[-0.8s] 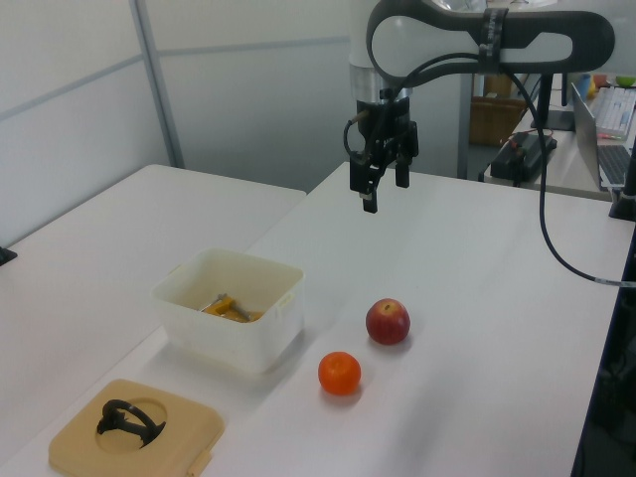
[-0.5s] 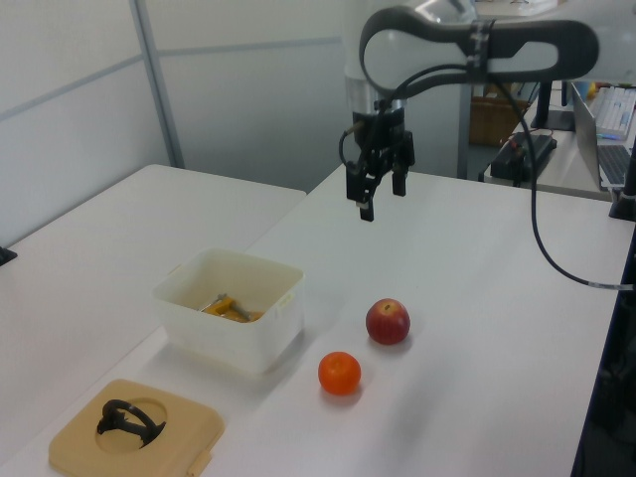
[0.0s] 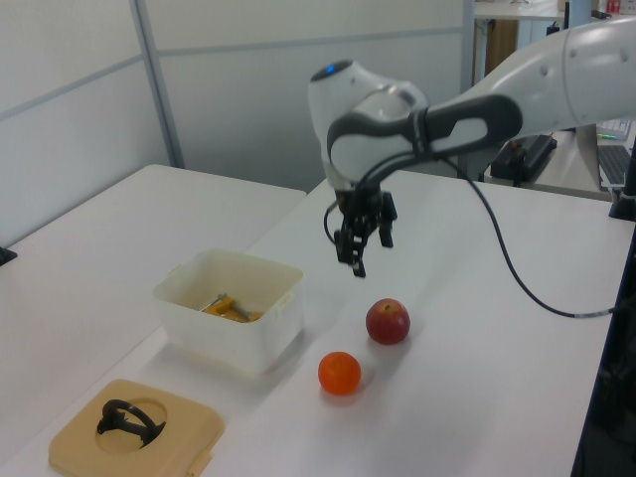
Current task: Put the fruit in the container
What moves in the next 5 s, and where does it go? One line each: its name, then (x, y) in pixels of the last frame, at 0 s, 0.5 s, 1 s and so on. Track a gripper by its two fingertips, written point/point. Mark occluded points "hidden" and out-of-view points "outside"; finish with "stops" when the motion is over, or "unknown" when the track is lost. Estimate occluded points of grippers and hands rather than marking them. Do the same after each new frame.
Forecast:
red apple: (388, 322) (387, 323) (371, 283) (313, 220) (252, 274) (243, 330) stops
orange: (340, 374) (340, 374) (340, 374) (340, 374) (340, 374) (340, 374) (340, 374) (339, 374) (314, 316) (271, 281) (271, 293)
gripper: (387, 247)/(361, 274) (400, 306)/(378, 336) (392, 293)/(372, 319) (321, 198)/(299, 224) (278, 200)/(245, 220) (313, 248)/(284, 275) (348, 321)/(333, 355) (342, 360)/(331, 393) (323, 318)/(311, 346) (273, 248)/(251, 273) (259, 270)/(230, 295)

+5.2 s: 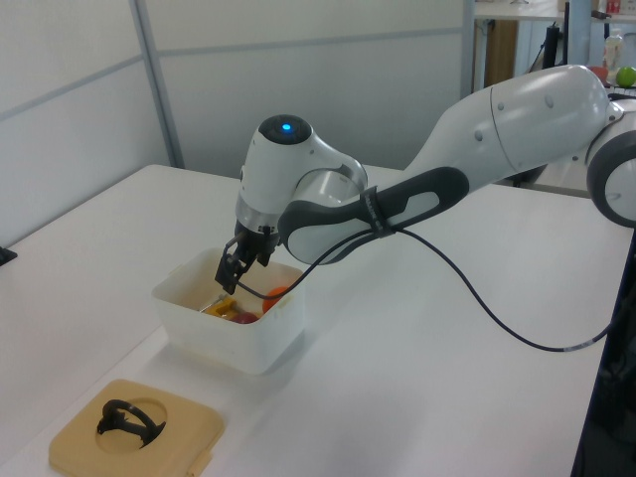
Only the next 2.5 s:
gripper: (261, 264)/(230, 290) (327, 246)/(293, 274) (383, 191)/(349, 211) (386, 192)/(355, 215) (386, 191)/(356, 214) (390, 183)/(359, 205)

